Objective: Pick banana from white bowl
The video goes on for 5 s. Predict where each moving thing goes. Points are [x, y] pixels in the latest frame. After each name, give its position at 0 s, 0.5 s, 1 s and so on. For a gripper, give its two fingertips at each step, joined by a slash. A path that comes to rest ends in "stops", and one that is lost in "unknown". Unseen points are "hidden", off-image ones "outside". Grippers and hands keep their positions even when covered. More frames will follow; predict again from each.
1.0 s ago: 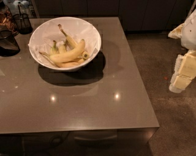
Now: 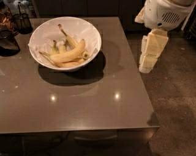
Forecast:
robot gripper: [145, 71]/[142, 62] [131, 67]/[128, 59] [117, 64]/[114, 56] [103, 60]/[100, 52] [89, 55]/[85, 48] [86, 53]/[82, 47] [80, 52]/[76, 46] [73, 54]/[70, 46] [69, 55]/[67, 47] [69, 57]/[67, 49] [70, 60]/[67, 51]

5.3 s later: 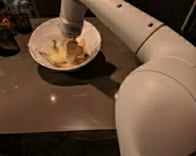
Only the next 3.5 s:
yellow banana: [67, 56] [67, 56] [67, 55] [67, 54] [68, 53] [69, 50] [71, 47] [71, 44]
robot gripper: [70, 62]/[67, 53] [70, 62]/[67, 53] [70, 62]/[67, 54] [70, 61]/[67, 53] [71, 60]/[68, 52] [72, 58]/[69, 49] [73, 57]/[70, 46] [74, 55]/[71, 44]

